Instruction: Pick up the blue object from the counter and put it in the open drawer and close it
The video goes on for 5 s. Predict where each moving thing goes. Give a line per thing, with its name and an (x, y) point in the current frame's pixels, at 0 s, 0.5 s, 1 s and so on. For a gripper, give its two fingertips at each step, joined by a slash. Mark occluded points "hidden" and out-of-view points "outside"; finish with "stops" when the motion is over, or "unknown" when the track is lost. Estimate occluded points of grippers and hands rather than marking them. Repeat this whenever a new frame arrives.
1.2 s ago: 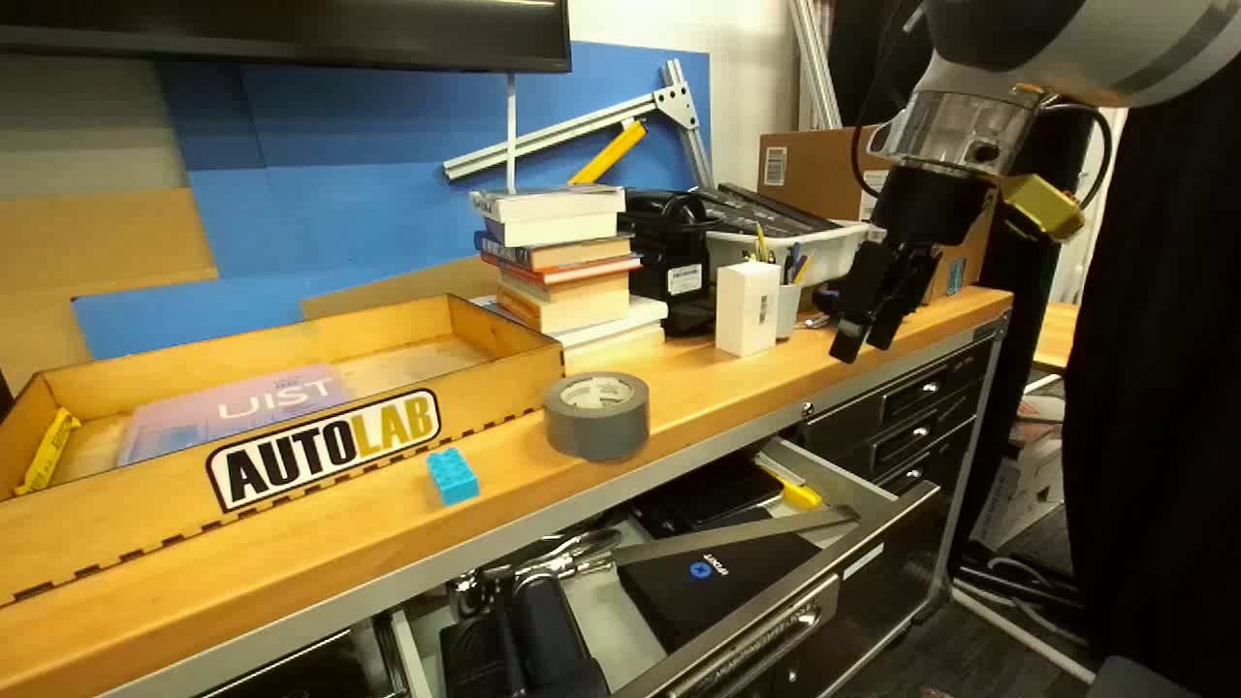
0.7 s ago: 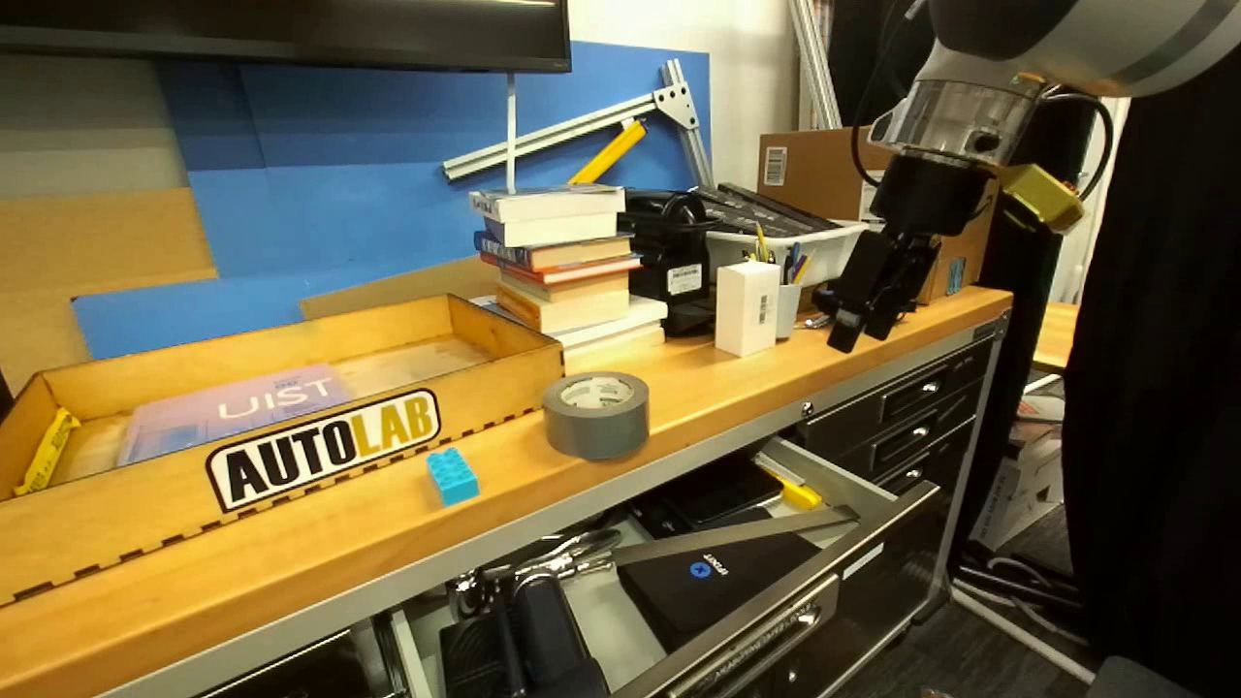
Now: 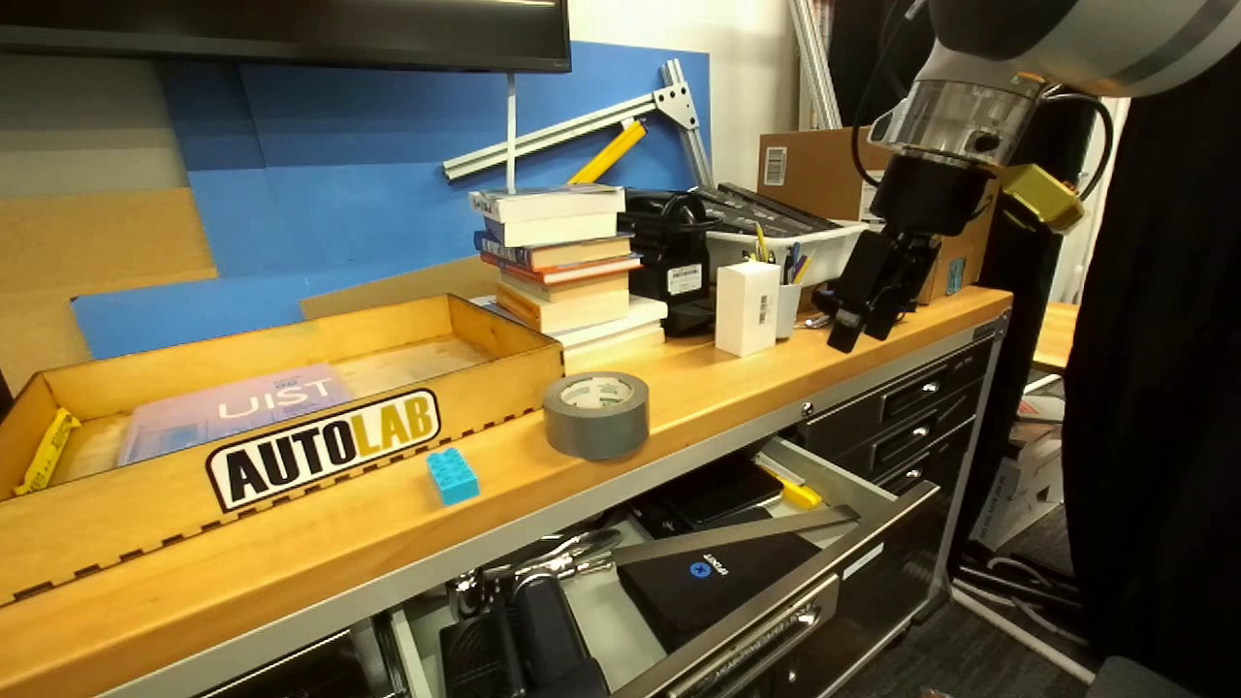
blue toy brick: (452, 475) (452, 475) (452, 475) (452, 475) (452, 475) (452, 475) (452, 475) (466, 476) (528, 482) (607, 506) (697, 541)
gripper: (874, 340)/(842, 352) (869, 342)/(837, 355) (737, 362)/(706, 388) (641, 391)/(588, 419) (580, 439)/(516, 475) (523, 449)/(446, 494) (504, 456)/(423, 499) (490, 460)/(443, 485) (519, 475)/(492, 494) (648, 493)/(631, 514) (744, 534)/(732, 556)

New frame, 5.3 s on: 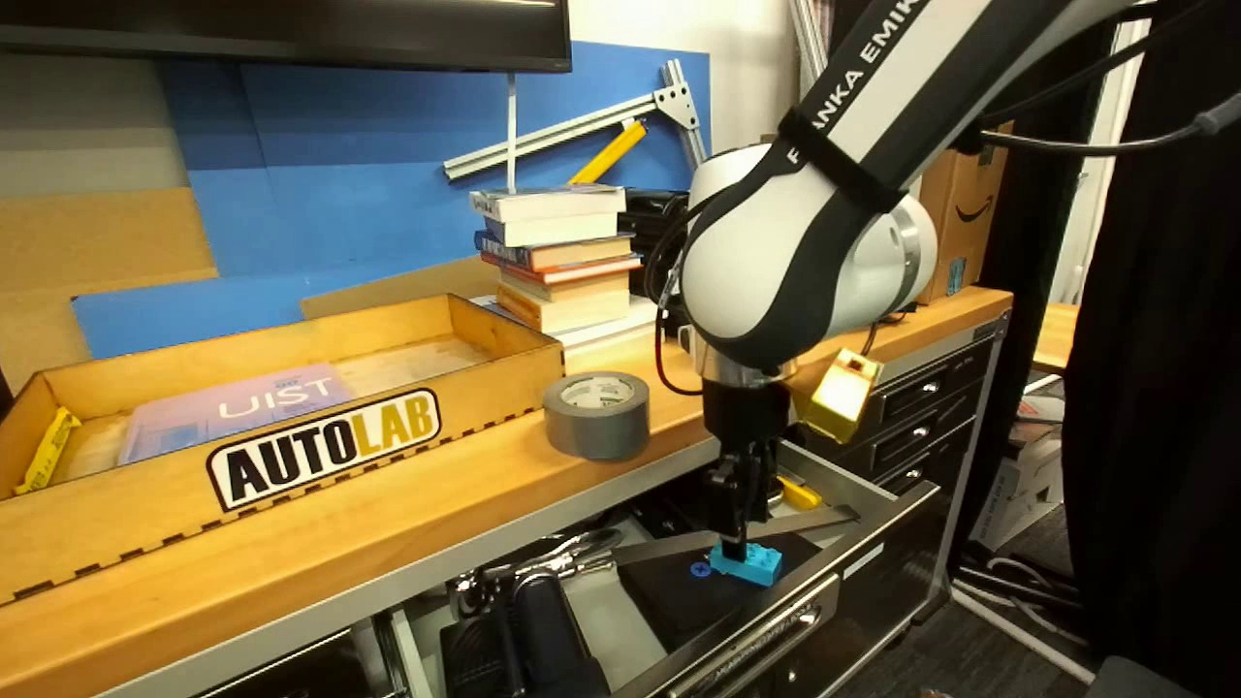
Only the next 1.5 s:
gripper: (755, 524)/(736, 558) (771, 503)/(737, 548) (829, 559)/(785, 593) (879, 615)/(826, 648)

